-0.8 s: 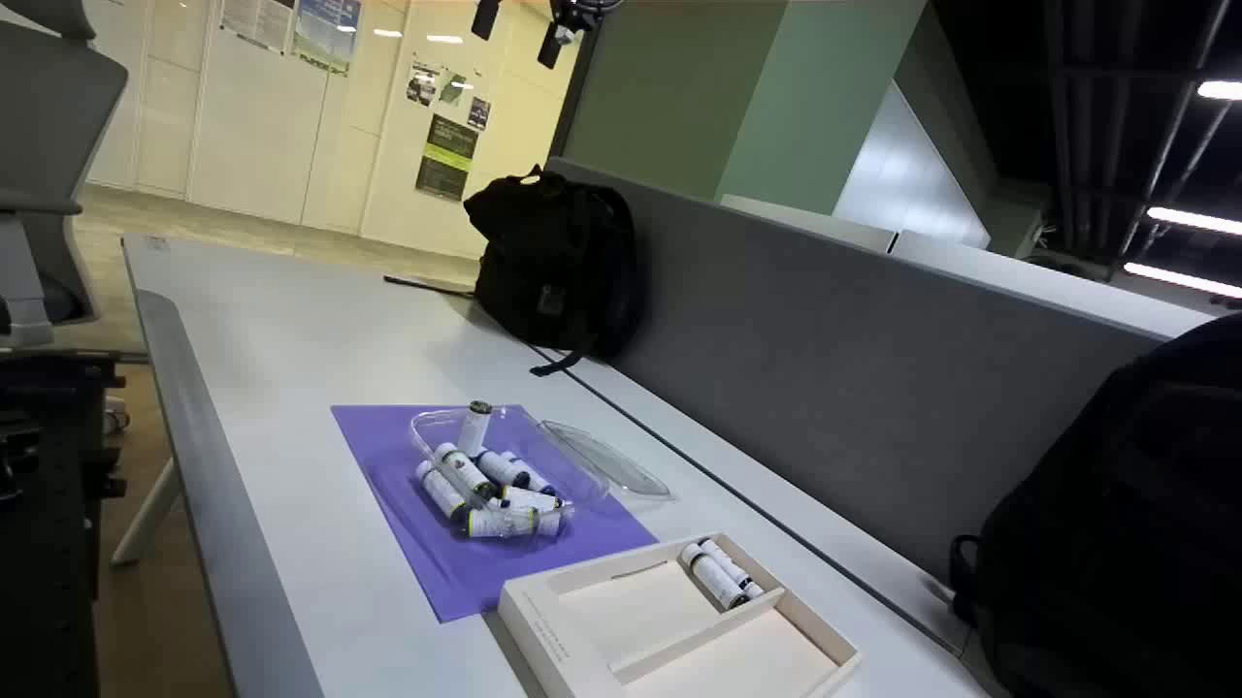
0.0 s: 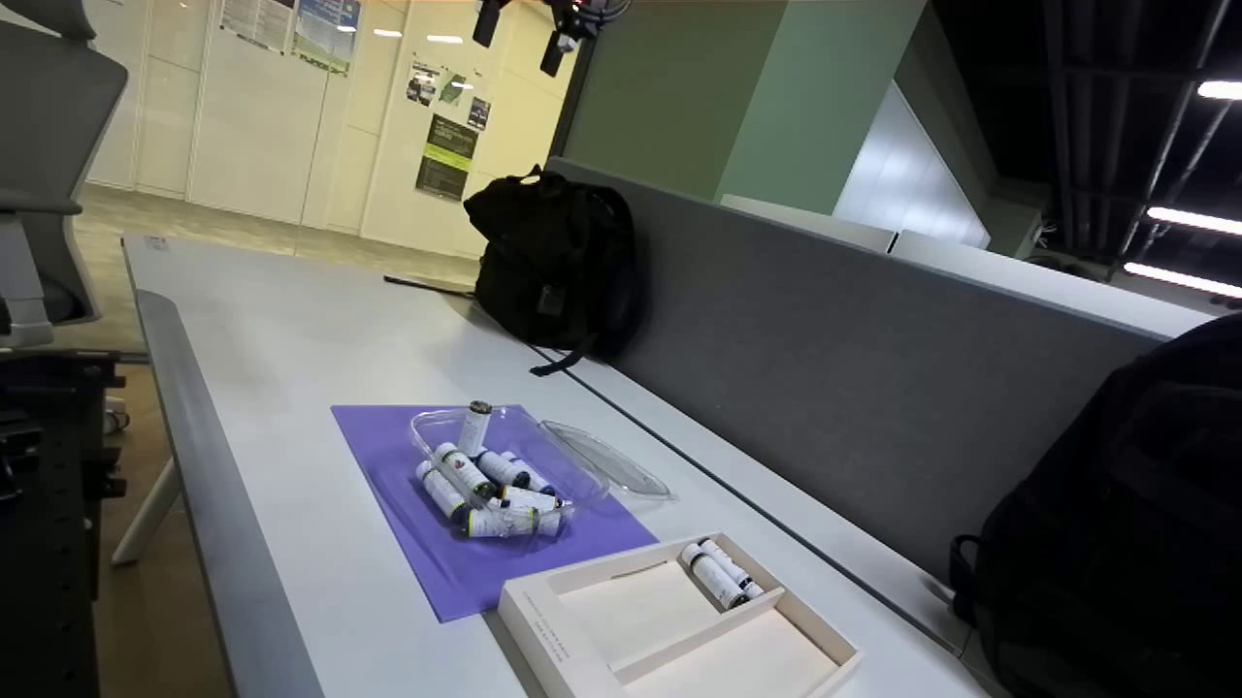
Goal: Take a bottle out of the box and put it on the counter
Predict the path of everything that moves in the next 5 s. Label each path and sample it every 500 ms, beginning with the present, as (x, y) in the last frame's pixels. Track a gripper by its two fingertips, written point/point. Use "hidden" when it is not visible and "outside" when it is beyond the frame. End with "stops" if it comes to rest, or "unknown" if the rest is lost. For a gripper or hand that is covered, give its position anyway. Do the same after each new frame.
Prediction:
white bottle with dark ends: (473, 432) (473, 432) (473, 432) (473, 432) (473, 432) (473, 432) (472, 432) (493, 424) (565, 401) (661, 477) (734, 554)
gripper: (548, 72)/(486, 44) (568, 197)/(505, 167) (577, 302)/(513, 267) (566, 324)/(503, 287) (522, 402)/(462, 359) (513, 435)/(452, 394) (497, 429)/(464, 409) (495, 421)/(476, 408) (576, 386)/(557, 372) (678, 451)/(650, 442) (748, 519)/(712, 511)

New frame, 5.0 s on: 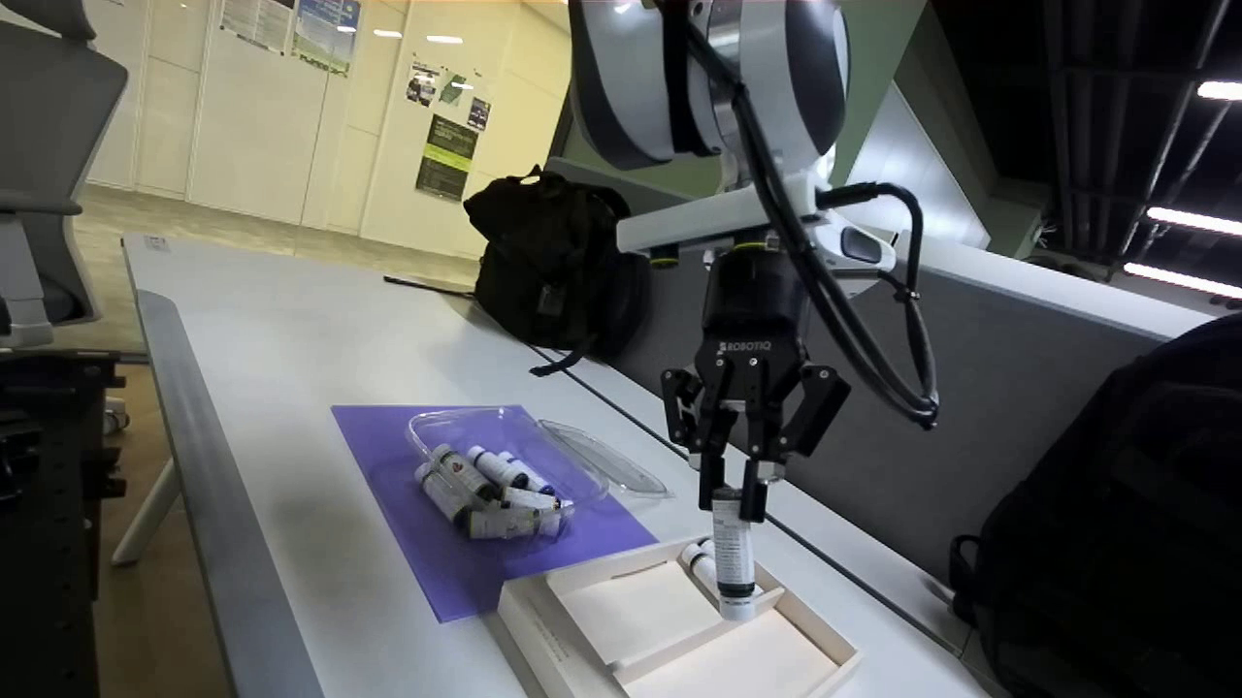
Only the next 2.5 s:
white bottle with dark ends: (734, 554) (830, 633) (821, 628) hidden hidden hidden
gripper: (748, 519)/(712, 511) (862, 613)/(812, 596) (844, 608)/(797, 592) outside outside outside

